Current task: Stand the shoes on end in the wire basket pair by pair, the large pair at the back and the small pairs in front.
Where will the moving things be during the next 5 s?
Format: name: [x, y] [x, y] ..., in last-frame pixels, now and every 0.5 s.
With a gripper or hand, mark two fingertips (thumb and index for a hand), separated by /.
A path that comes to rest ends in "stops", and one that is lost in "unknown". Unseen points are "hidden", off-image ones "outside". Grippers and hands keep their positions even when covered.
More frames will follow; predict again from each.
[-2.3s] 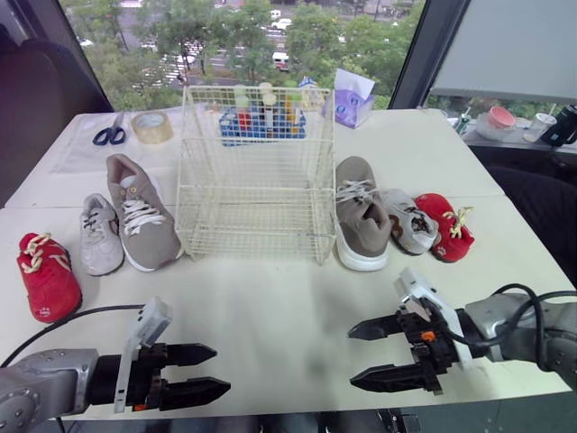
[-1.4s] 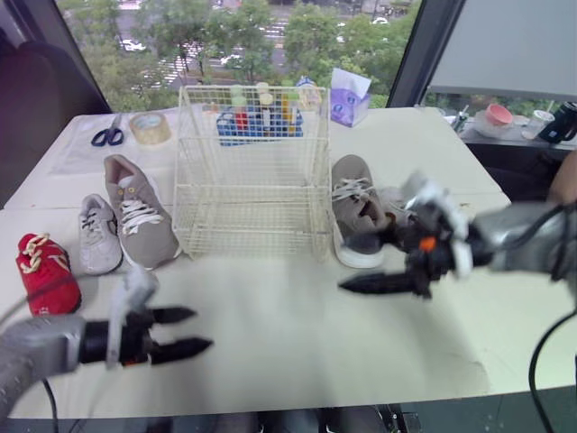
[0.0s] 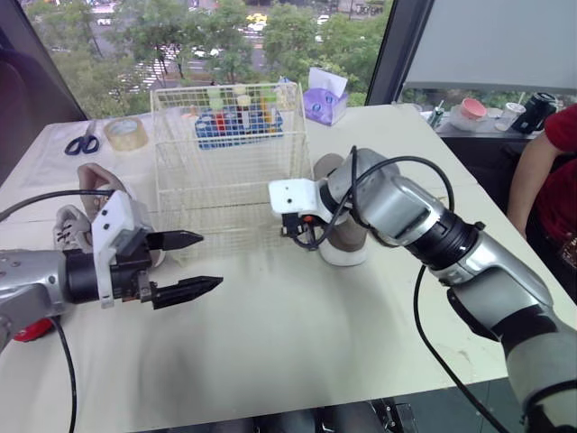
large taupe sneaker: [340, 211] [340, 212] [338, 213] [332, 211] [338, 203] [353, 163] [315, 123] [264, 84] [241, 69] [234, 64] [220, 49]
large taupe sneaker: [120, 219] [120, 220] [118, 222] [110, 226] stops
left gripper: [204, 237]/[224, 279] [209, 224]/[230, 257] [224, 224]/[247, 253] [261, 272]/[289, 310] [247, 283]/[270, 320] [239, 267]/[256, 298] [210, 179]/[224, 196] [176, 74]/[187, 75] [165, 34]/[175, 30] [168, 43]/[175, 38] [169, 61]/[167, 51]
right gripper: [298, 216]/[290, 233] [291, 165]/[277, 199] [302, 138]/[281, 177] [368, 196]/[341, 200] [359, 207]/[335, 212] [376, 171]/[360, 178] [355, 136]/[343, 148] [324, 101]/[315, 119] [310, 88]/[303, 108] [315, 69]/[309, 85] [335, 20]/[325, 24]

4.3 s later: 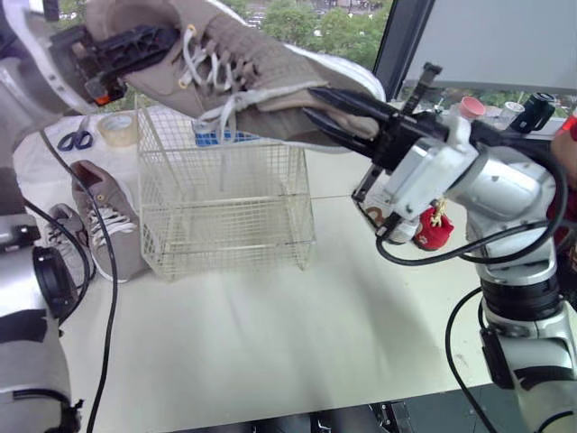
large taupe sneaker: [239, 70] [225, 55] [217, 41] [228, 31] [239, 21] [258, 20] [278, 51] [265, 76] [267, 99] [267, 115] [267, 116]
left gripper: [168, 36]/[179, 33] [169, 54]/[170, 46] [173, 74]/[169, 63] [192, 107]/[197, 100] [210, 140]/[226, 137] [217, 177]/[243, 180] [186, 212]/[218, 227] [156, 210]/[191, 228] [125, 194]/[163, 211] [96, 184]/[122, 193] [73, 185]/[80, 189]
right gripper: [307, 89]/[302, 109] [327, 40]/[319, 49] [342, 0]/[332, 0] [341, 0]/[331, 0] [339, 0]/[330, 0] [332, 0]/[322, 0] [303, 15]/[287, 29] [282, 44]/[264, 82] [296, 58]/[280, 102] [334, 85]/[327, 133] [348, 126]/[352, 182]
human hand on the left: outside outside outside outside outside [539, 202]/[554, 212] outside outside [534, 191]/[552, 200] outside outside

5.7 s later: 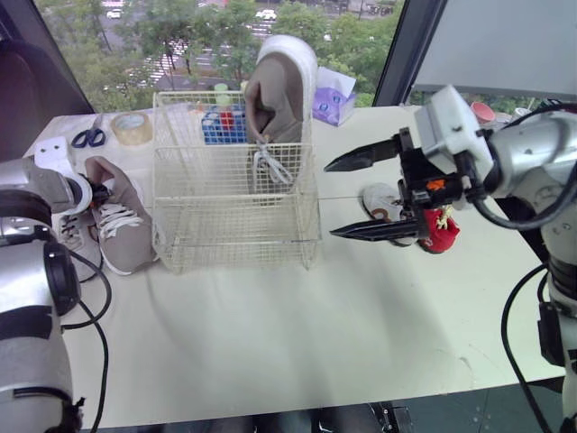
large taupe sneaker: [121, 217] [123, 218] [128, 215] [106, 162] [78, 97] [78, 42] [174, 41] [198, 87] [203, 117] [208, 118] [212, 119]
left gripper: [101, 187]/[112, 192] [99, 187]/[110, 194] [105, 180]/[117, 188] [74, 124]/[87, 129] [33, 55]/[46, 57] [25, 0]/[39, 0] [132, 11]/[148, 8] [152, 62]/[175, 52] [157, 103]/[200, 105] [206, 172]/[241, 185] [256, 244]/[281, 271]
right gripper: [324, 170]/[329, 232] [328, 157]/[328, 218] [328, 151]/[326, 210] [329, 147]/[325, 203] [330, 143]/[324, 197] [332, 142]/[325, 193] [340, 149]/[334, 197] [348, 146]/[338, 194] [348, 153]/[336, 199] [386, 176]/[364, 207] [431, 199]/[397, 215]

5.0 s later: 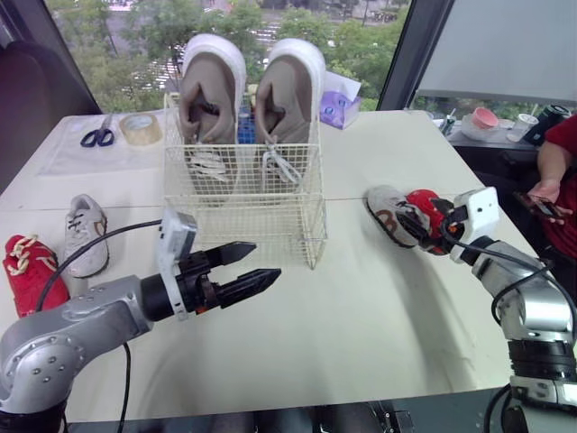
large taupe sneaker: [289, 119] [289, 119] [284, 118] [280, 118] [279, 118] [280, 118] [281, 118] [281, 118] [281, 118] [279, 118] [276, 117]
small white sneaker: [87, 236] [87, 236] [83, 239] [80, 242] [79, 243] [80, 242] [81, 242] [82, 242] [82, 242] [79, 243] [75, 245]
small red shoe: [434, 222] [434, 222] [441, 206] [441, 199] [437, 213] [465, 237] [483, 251] stops
left gripper: [256, 244]/[281, 271] [253, 241]/[281, 268] [236, 213]/[259, 230] [225, 191]/[245, 203] [230, 193]/[250, 204] [235, 204]/[256, 212] [240, 214]/[262, 221] [247, 221]/[269, 229] [251, 226]/[273, 235] [247, 222]/[270, 232] [242, 207]/[264, 217]
right gripper: [431, 199]/[397, 215] [420, 211]/[388, 222] [432, 178]/[398, 189] [444, 161]/[410, 171] [449, 185]/[417, 193] [473, 209]/[434, 213] [473, 222]/[432, 225] [439, 221]/[401, 225] [409, 219]/[376, 225] [399, 221]/[376, 224] [410, 214]/[388, 218]
human hand on the left: [528, 196]/[571, 212] [528, 196]/[571, 212] [527, 192]/[570, 208] [526, 193]/[566, 209] [523, 202]/[555, 218] [512, 212]/[533, 222] [506, 217]/[520, 224] outside outside outside outside

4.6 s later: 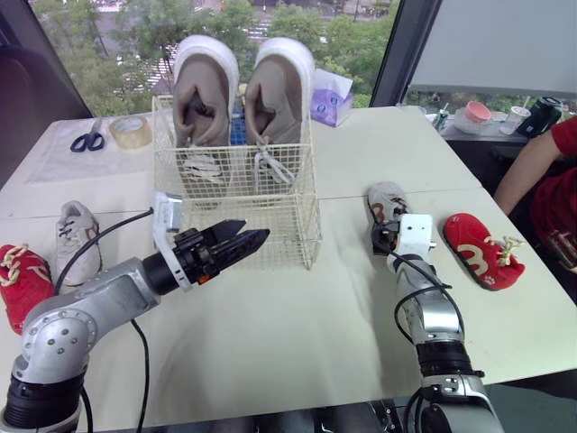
large taupe sneaker: [279, 118] [275, 116] [267, 118] [269, 117] stops
large taupe sneaker: [205, 120] [200, 119] [192, 121] [193, 120] stops
small white sneaker: [389, 214] [405, 190] [411, 30] [331, 50] [283, 49] [250, 16] [250, 27] [252, 40] [261, 41] [304, 127] [284, 178]
small white sneaker: [78, 244] [73, 246] [63, 248] [64, 246] stops
left gripper: [246, 221]/[270, 231] [235, 188]/[256, 199] [184, 19]/[193, 36] [217, 25]/[226, 27] [221, 23]/[227, 19] [183, 13]/[179, 5] [193, 39]/[188, 29] [206, 75]/[212, 66] [223, 154]/[239, 160] [210, 230]/[242, 252] [189, 218]/[222, 236]
right gripper: [397, 221]/[376, 224] [418, 199]/[395, 204] [441, 51]/[419, 75] [372, 56]/[352, 101] [336, 47]/[322, 93] [333, 12]/[335, 23] [325, 0]/[332, 0] [319, 1]/[325, 0] [333, 15]/[333, 22] [328, 78]/[322, 105] [299, 134]/[303, 166]

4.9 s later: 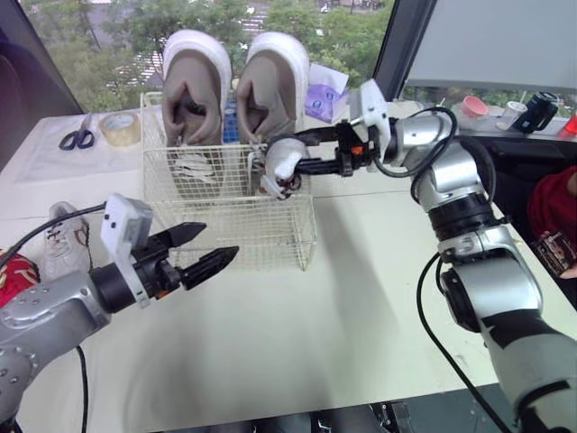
large taupe sneaker: [271, 115] [271, 115] [274, 114] [279, 114] [276, 116] [279, 117] [283, 118] [288, 118] stops
large taupe sneaker: [196, 117] [196, 117] [199, 116] [204, 115] [201, 117] [204, 118] [210, 118] [214, 118] [220, 117] stops
small white sneaker: [284, 178] [283, 179] [285, 180] [290, 180] [287, 180] [288, 180] [292, 180] [295, 180] stops
small white sneaker: [68, 244] [69, 244] [70, 243] [73, 241] [71, 243] [92, 181] [120, 103] [190, 114] [233, 169] [238, 187] [240, 188]
small red shoe: [477, 250] [477, 250] [480, 252] [484, 256] [480, 253] [480, 254] [481, 255] [485, 256] [490, 259] stops
left gripper: [206, 225]/[239, 247] [142, 198]/[176, 206] [75, 197]/[95, 202] [50, 206]/[65, 221] [57, 228]/[74, 235] [73, 168]/[90, 166] [91, 88]/[106, 77] [161, 102]/[178, 97] [202, 150]/[231, 157] [215, 182]/[248, 203] [227, 202]/[260, 235]
right gripper: [287, 137]/[294, 167] [332, 125]/[329, 164] [331, 172]/[339, 226] [317, 200]/[332, 260] [316, 183]/[319, 241] [318, 195]/[322, 247] [321, 216]/[330, 260] [337, 226]/[345, 263] [349, 225]/[350, 258] [363, 221]/[355, 251] [377, 220]/[362, 245]

